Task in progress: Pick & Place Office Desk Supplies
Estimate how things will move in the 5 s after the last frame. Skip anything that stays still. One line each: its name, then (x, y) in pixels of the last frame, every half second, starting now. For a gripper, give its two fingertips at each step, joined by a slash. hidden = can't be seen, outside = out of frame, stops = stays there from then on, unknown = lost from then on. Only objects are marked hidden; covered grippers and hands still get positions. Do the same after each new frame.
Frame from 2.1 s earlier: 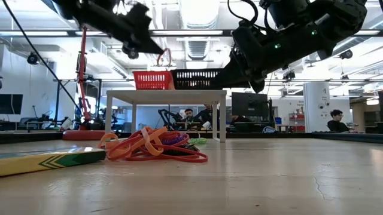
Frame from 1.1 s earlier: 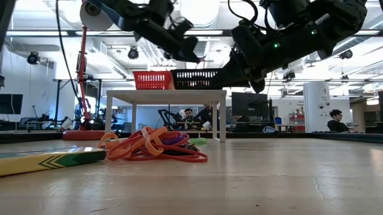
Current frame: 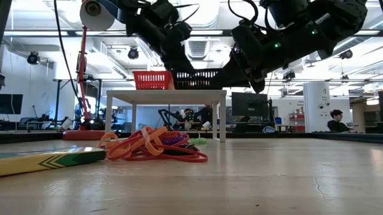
thin red rubber band: (195, 76) (192, 68) (191, 68) hidden hidden hidden hidden hidden hidden hidden hidden
robot's left gripper: (194, 74)/(195, 73) (190, 61)/(192, 56) (190, 66)/(192, 59) (184, 70)/(188, 60) (184, 70)/(184, 64) (186, 69)/(184, 63) (180, 55)/(182, 50) (159, 47)/(160, 39) (131, 89)/(135, 78) (130, 92)/(135, 78) (129, 94)/(133, 81)
robot's right gripper: (210, 83)/(212, 85) (210, 85)/(213, 89) (206, 80)/(211, 86) (199, 73)/(205, 78) (196, 56)/(201, 59) (189, 67)/(192, 69) (199, 49)/(201, 51) (212, 81)/(212, 82) (191, 129)/(196, 127) (192, 141)/(198, 139) (191, 144)/(192, 143)

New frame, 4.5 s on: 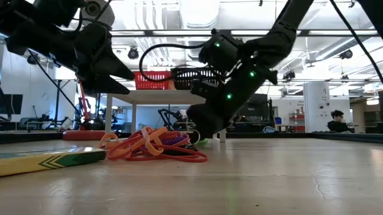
green spiral hair tie: (199, 141) (196, 142) (196, 79) (196, 39) (198, 68) hidden hidden hidden hidden hidden hidden
robot's left gripper: (130, 92)/(135, 78) (129, 94)/(133, 81) (128, 96)/(131, 84) (130, 91)/(135, 78) (136, 80)/(142, 65) (135, 80)/(142, 66) (135, 82)/(141, 67) (134, 84)/(139, 71) (125, 84)/(120, 74) (131, 129)/(134, 125) (155, 140)/(162, 138)
robot's right gripper: (192, 141)/(198, 139) (191, 144)/(192, 143) (197, 68)/(197, 68) (198, 30)/(198, 30) (196, 71)/(197, 71) (190, 76)/(192, 77) (190, 49)/(194, 53) (217, 28)/(218, 33) (276, 56)/(270, 62) (242, 90)/(242, 94) (225, 104)/(226, 106)

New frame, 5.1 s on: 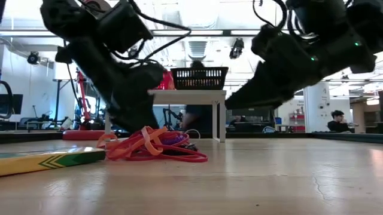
orange-red rubber band: (160, 136) (160, 136) (160, 136) (161, 119) (170, 70) (185, 35) (195, 30) (199, 41) (200, 60) hidden hidden
robot's left gripper: (155, 144)/(161, 142) (154, 145)/(156, 145) (157, 142)/(157, 142) (155, 127)/(155, 126) (164, 66)/(164, 64) (178, 36)/(179, 35) (189, 24)/(189, 24) (194, 46)/(194, 46) (191, 60)/(191, 60) (191, 70)/(193, 68) (178, 37)/(180, 30)

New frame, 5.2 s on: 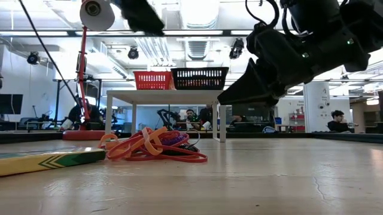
yellow and green crayon box: (47, 160) (47, 160) (47, 160) (47, 160) (47, 160) (47, 161) (55, 109) (64, 57) hidden hidden hidden
robot's left gripper: (164, 36)/(164, 29) (96, 45)/(86, 27) outside outside outside outside outside outside outside outside outside
robot's right gripper: (218, 100)/(219, 102) (193, 59)/(194, 66) (183, 11)/(182, 28) (195, 0)/(195, 18) outside/(196, 9) outside/(196, 9) outside/(182, 2) (77, 12)/(97, 32) (79, 41)/(84, 45) (115, 28)/(118, 32) outside

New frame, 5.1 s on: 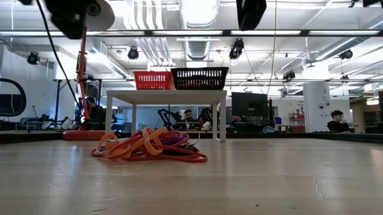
yellow and green crayon box: hidden hidden hidden hidden hidden (160, 47) (158, 59) (154, 75) (153, 79) (153, 81) hidden
robot's left gripper: outside outside outside outside outside (164, 37)/(165, 35) (161, 63)/(162, 62) (159, 74)/(161, 72) (153, 79)/(156, 77) (153, 80)/(160, 75) (152, 56)/(161, 48)
robot's right gripper: outside outside outside outside (227, 38)/(231, 47) (224, 53)/(228, 55) (217, 62)/(220, 62) stops

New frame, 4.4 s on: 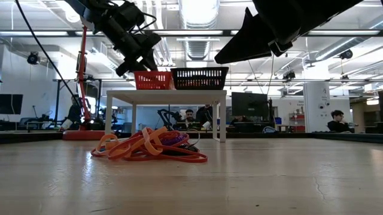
purple spiral hair tie: (174, 140) (174, 140) (174, 140) (174, 140) (174, 141) (180, 137) (214, 109) (247, 82) (250, 83) (257, 108) (340, 142)
long red rubber band: (166, 142) (166, 142) (166, 142) (166, 142) (166, 143) (173, 141) (208, 128) (242, 116) (248, 116) (249, 129) (293, 155)
tangle of orange and red rubber bands: (148, 146) (148, 146) (148, 146) (148, 146) (148, 147) (149, 147) (154, 148) (159, 149) stops
black hair tie: (181, 150) (181, 150) (181, 150) (181, 150) (181, 150) (182, 150) (188, 150) (194, 150) stops
robot's left gripper: (153, 79)/(159, 75) (151, 62)/(160, 54) (157, 27)/(164, 19) (125, 48)/(128, 34) (114, 76)/(118, 63) (115, 74)/(118, 62) stops
robot's right gripper: (218, 60)/(220, 61) (218, 60)/(220, 61) (215, 65)/(217, 66) (199, 84)/(202, 89) (187, 117)/(186, 119) (183, 141)/(182, 141) (217, 113)/(217, 113) (284, 75)/(284, 75) (246, 70)/(246, 70) (266, 84)/(266, 85) (369, 100)/(369, 100)

